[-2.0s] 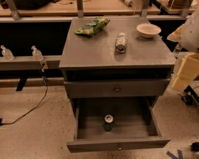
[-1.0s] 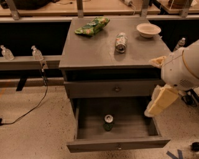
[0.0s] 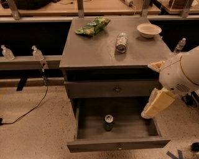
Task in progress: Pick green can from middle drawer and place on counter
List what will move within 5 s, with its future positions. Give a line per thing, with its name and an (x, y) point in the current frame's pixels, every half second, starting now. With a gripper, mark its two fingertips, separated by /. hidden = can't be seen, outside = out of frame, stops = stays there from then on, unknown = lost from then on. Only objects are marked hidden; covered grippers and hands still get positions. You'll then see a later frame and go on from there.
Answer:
robot gripper: (148, 66)/(143, 116) (135, 78)/(129, 124) (121, 81)/(116, 124) (119, 81)/(114, 124) (115, 84)/(109, 125) (112, 91)/(106, 127) (112, 100)/(105, 132) (112, 103)/(104, 133) (111, 106)/(103, 134) (110, 109)/(103, 130) (109, 111)/(103, 126)

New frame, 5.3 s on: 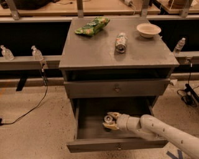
green can: (108, 123) (109, 118) (110, 111) (113, 101) (113, 90) (115, 76) (117, 66) (120, 58) (123, 49) (129, 47) (134, 48)
robot gripper: (108, 113)/(103, 124) (109, 108)/(104, 119) (109, 100)/(106, 113) (111, 90)/(109, 103) (111, 78)/(112, 93) (112, 63)/(113, 79) (114, 52)/(115, 68) (116, 44)/(117, 58) (118, 35)/(119, 48) (125, 33)/(124, 44) (130, 34)/(127, 42)

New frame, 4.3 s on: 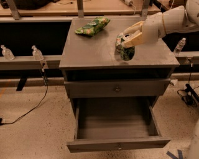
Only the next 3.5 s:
green can: (127, 47) (132, 48) (134, 48) stops
robot gripper: (123, 33)/(122, 44) (129, 33)/(126, 43) (132, 34)/(129, 42) (133, 34)/(130, 42) (136, 31)/(131, 44) (139, 27)/(132, 48) (146, 21)/(139, 50) (152, 16)/(146, 52)

